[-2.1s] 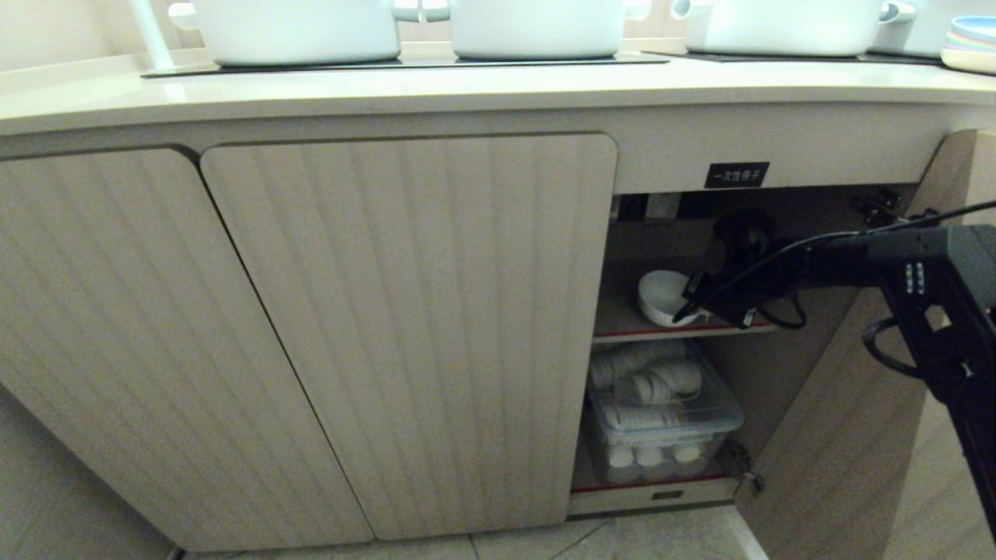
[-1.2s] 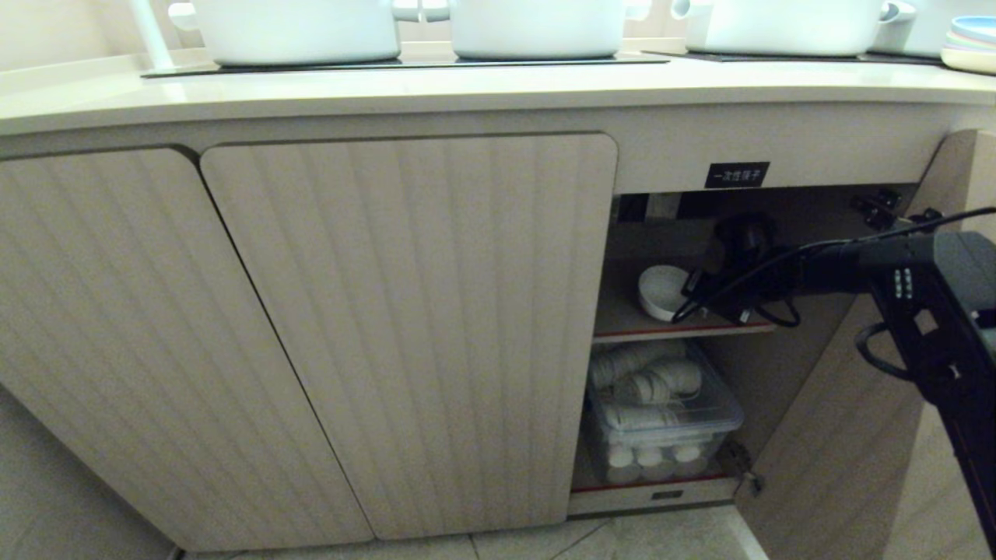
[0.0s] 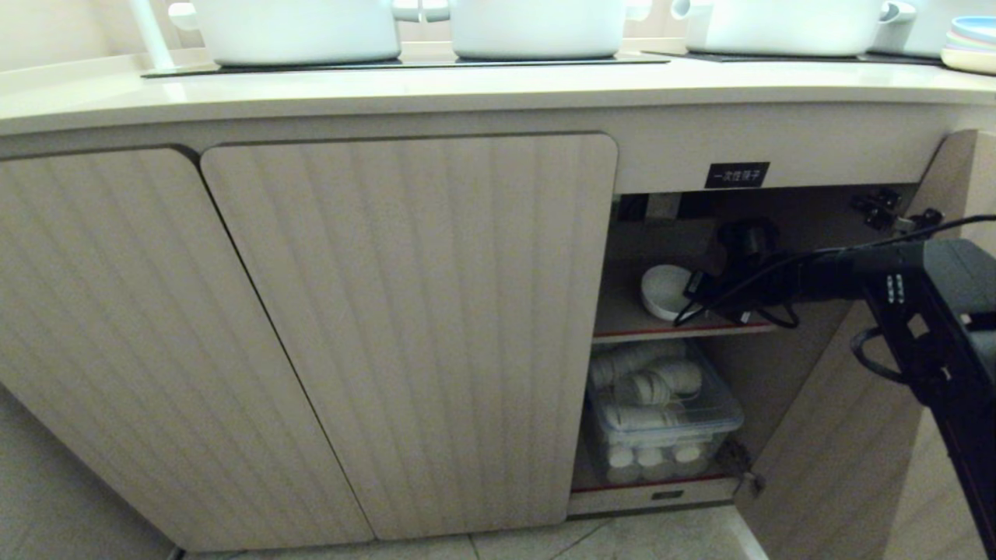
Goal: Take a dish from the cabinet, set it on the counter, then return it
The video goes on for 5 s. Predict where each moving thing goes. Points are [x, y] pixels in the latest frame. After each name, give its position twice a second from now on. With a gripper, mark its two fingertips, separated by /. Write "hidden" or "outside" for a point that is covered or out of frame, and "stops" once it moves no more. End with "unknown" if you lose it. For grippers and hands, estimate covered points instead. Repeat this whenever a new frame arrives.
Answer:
robot's right gripper: [695, 301]/[699, 302] [695, 302]/[698, 304] [694, 304]/[698, 305] [693, 306]/[697, 308] [684, 301]/[705, 312] [675, 291]/[713, 309] [673, 284]/[718, 302] [674, 277]/[722, 295] [676, 270]/[726, 289] [680, 264]/[732, 279] [676, 258]/[730, 262]

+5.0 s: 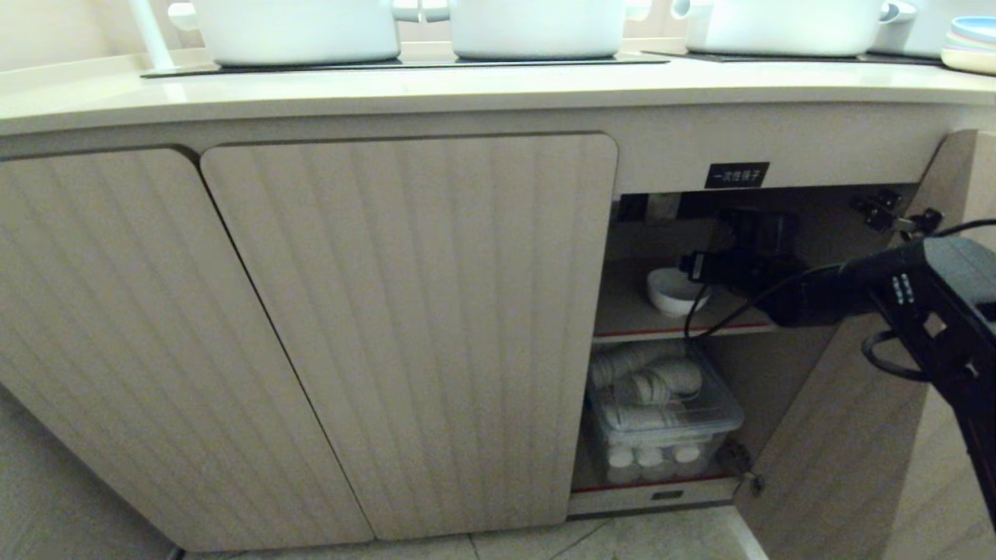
robot's right gripper: [676, 258]/[730, 262] [673, 256]/[727, 254] [694, 253]/[714, 253] [709, 254]/[711, 254] [718, 258]/[720, 258] [732, 276]/[735, 275] [749, 300]/[751, 300] [776, 356]/[778, 356] [828, 422]/[830, 421] [864, 447]/[867, 446] [907, 512]/[910, 511]

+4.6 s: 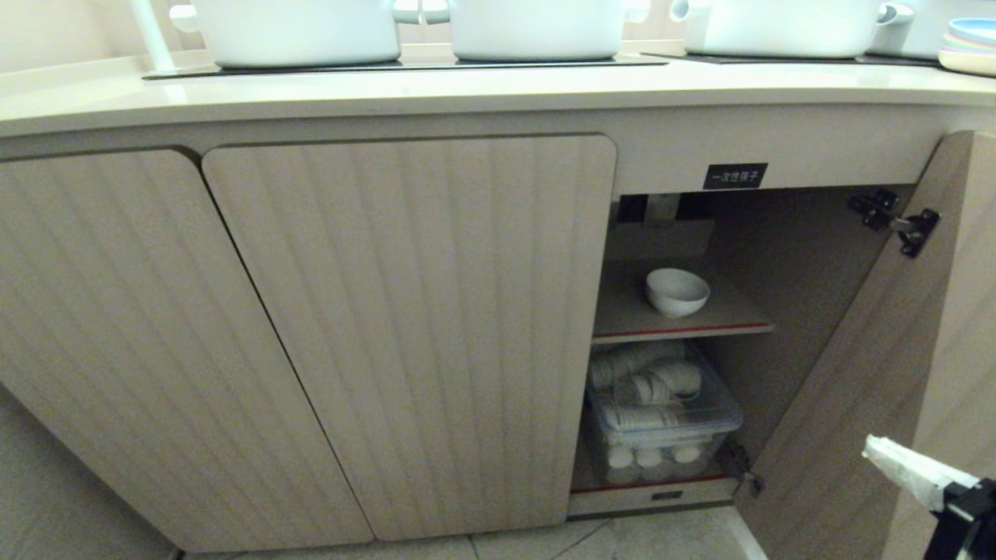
robot's right gripper: [870, 453]/[873, 452] [917, 529]/[920, 528] outside outside outside outside stops

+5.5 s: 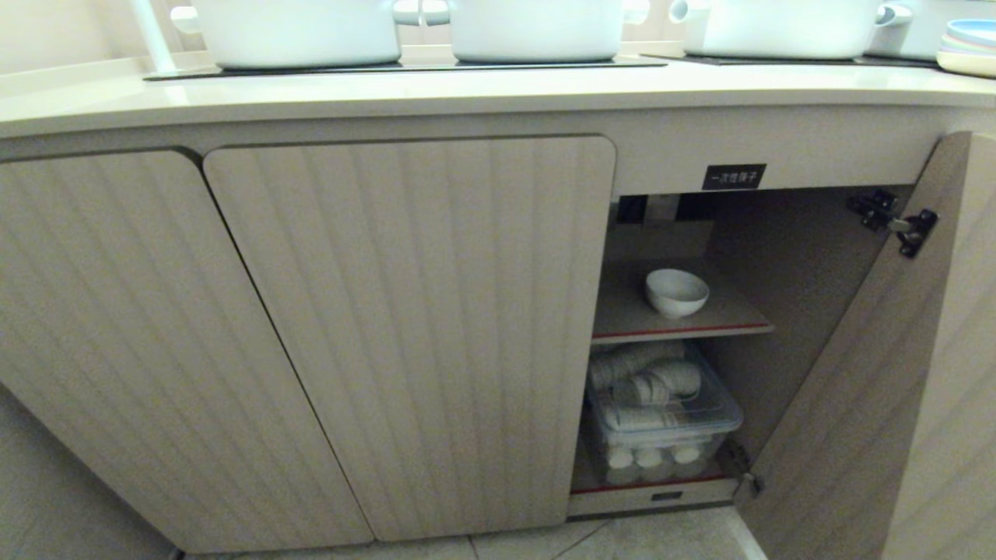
small white bowl: [677, 292] [677, 292] [677, 292] [659, 291] [628, 291] [610, 291] [610, 291] [606, 279] [600, 264] [596, 254] [596, 254]
beige ribbed cabinet door: [899, 400] [899, 400] [899, 400] [891, 392] [877, 384] [870, 380] [870, 380] [862, 369] [851, 352] [841, 336] [840, 334]

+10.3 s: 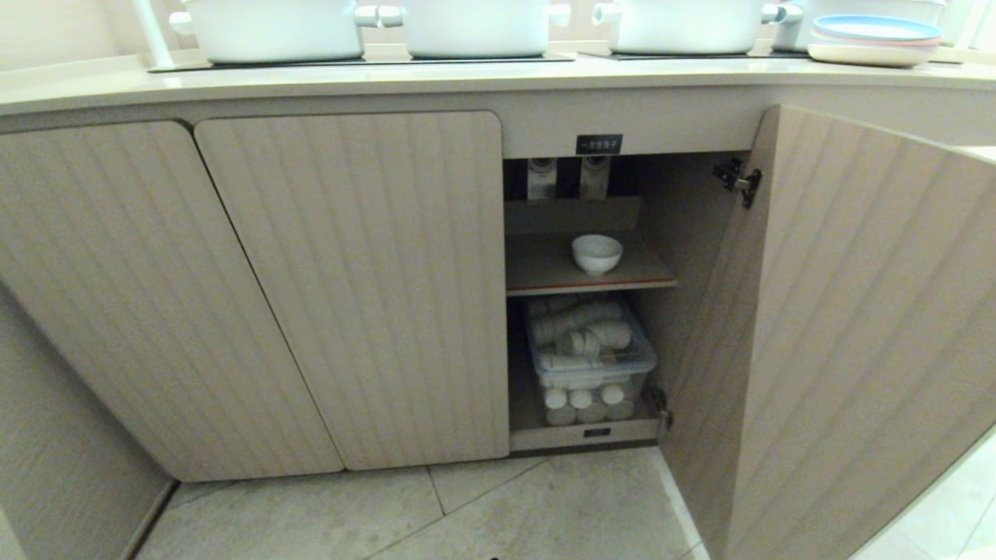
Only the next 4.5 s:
beige ribbed cabinet door: [837, 336] [833, 336] [827, 336] [817, 334] [804, 333] [791, 331] [775, 333] [752, 334] [712, 335] [683, 336]
robot's right gripper: outside outside [971, 306]/[974, 305] [936, 306]/[939, 305] [909, 291]/[912, 290] [885, 268]/[887, 267] [846, 250]/[848, 249] [808, 239]/[810, 238] [765, 224]/[768, 223] [722, 213]/[725, 212]

